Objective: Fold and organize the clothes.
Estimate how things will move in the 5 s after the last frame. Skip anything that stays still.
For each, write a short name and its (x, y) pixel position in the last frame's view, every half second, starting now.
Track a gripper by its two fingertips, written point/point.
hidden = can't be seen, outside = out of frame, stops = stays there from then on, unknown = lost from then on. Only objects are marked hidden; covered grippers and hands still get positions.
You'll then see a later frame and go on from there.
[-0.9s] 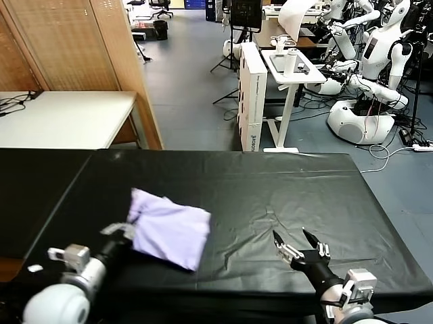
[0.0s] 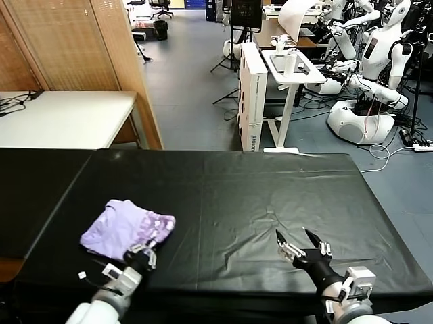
folded purple patterned shirt: (126, 231) (157, 229) (185, 221) (198, 219) (202, 221) (205, 223) stops
robot's left gripper: (165, 242)/(168, 245) (197, 230)/(201, 232) (224, 220)/(228, 221) (234, 225)/(238, 226) (228, 219)/(253, 224) (171, 213)/(198, 225) (145, 230)/(171, 243) (147, 233)/(174, 245) (150, 234)/(176, 246) stops
robot's right gripper: (300, 230)/(270, 230) (303, 235)/(273, 234) (307, 241)/(276, 239) (303, 243)/(272, 241) (298, 238)/(267, 239) (271, 228)/(241, 241) (259, 239)/(232, 255) (252, 242)/(226, 258) (247, 240)/(221, 256) (248, 241)/(222, 256) (239, 248)/(234, 251)

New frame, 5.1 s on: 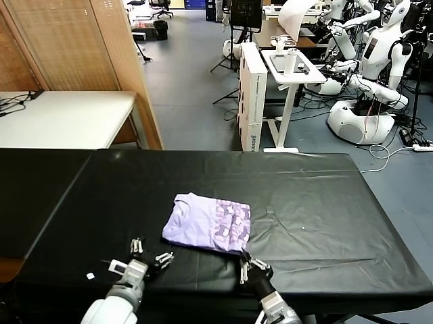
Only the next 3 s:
folded purple patterned shirt: (208, 223) (212, 225) (216, 227) stops
robot's left gripper: (151, 235)/(176, 246) (151, 236)/(177, 248) (149, 230)/(177, 241) (143, 213)/(174, 221) (135, 227)/(168, 233) (127, 233)/(161, 238) (131, 238)/(164, 244)
robot's right gripper: (240, 249)/(237, 250) (251, 250)/(248, 251) (252, 249)/(249, 250) (277, 230)/(247, 238) (306, 232)/(273, 235) (320, 242)/(287, 245) (319, 249)/(286, 252)

